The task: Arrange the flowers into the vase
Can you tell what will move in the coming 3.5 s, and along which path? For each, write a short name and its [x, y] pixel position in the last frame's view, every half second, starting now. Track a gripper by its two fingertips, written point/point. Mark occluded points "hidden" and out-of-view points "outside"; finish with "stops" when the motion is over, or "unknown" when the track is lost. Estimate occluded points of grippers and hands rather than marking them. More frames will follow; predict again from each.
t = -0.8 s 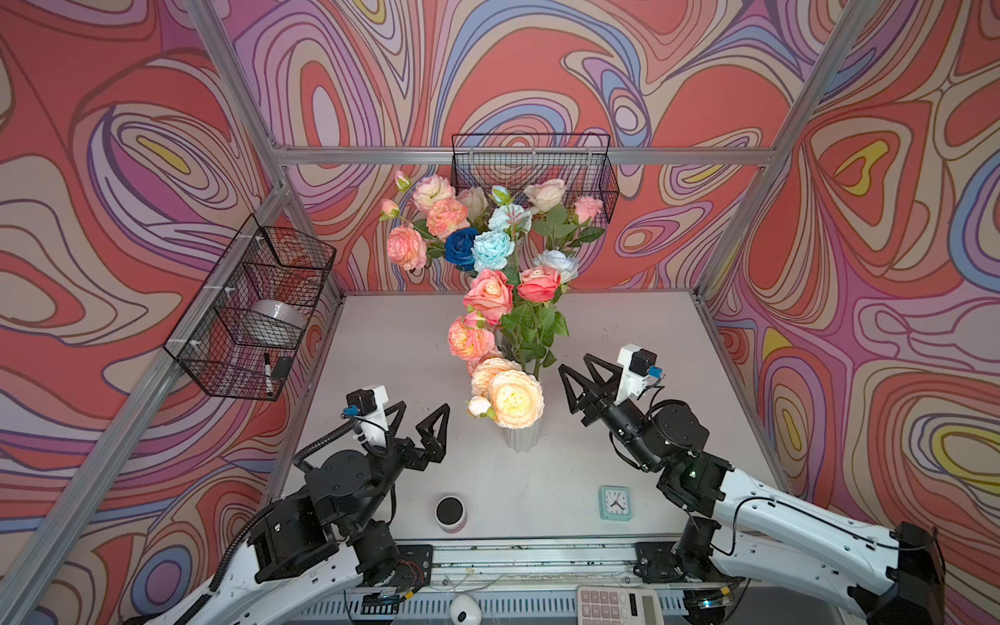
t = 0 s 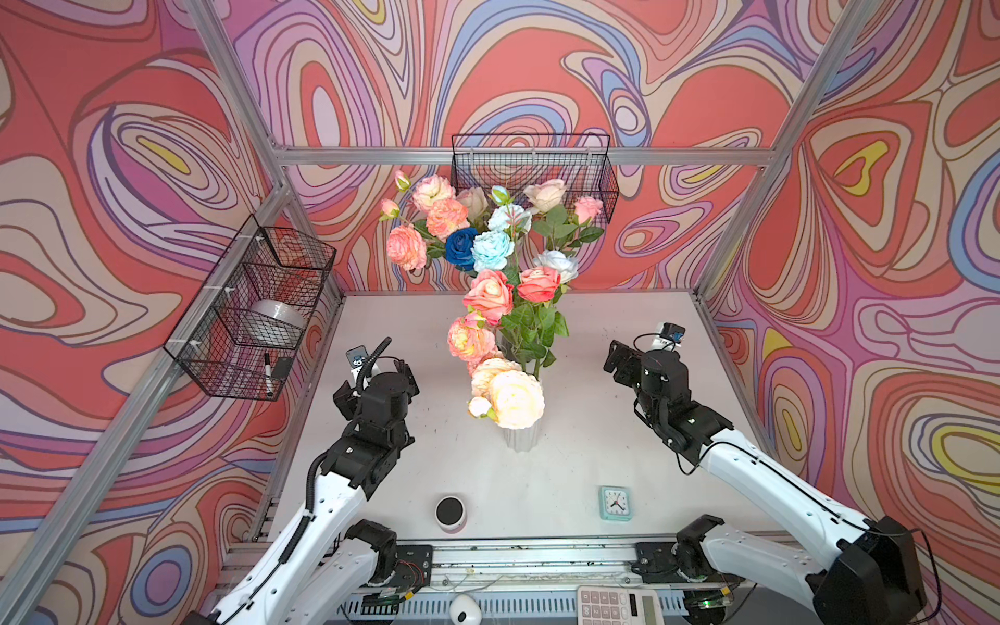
robot's left gripper: [349, 381]/[395, 363] [359, 394]/[400, 384] [373, 384]/[411, 379] stops
robot's right gripper: [612, 342]/[648, 356] [621, 342]/[657, 357] [631, 339]/[668, 357] [644, 340]/[683, 356] [657, 363]/[694, 375] [638, 365]/[672, 371] stops

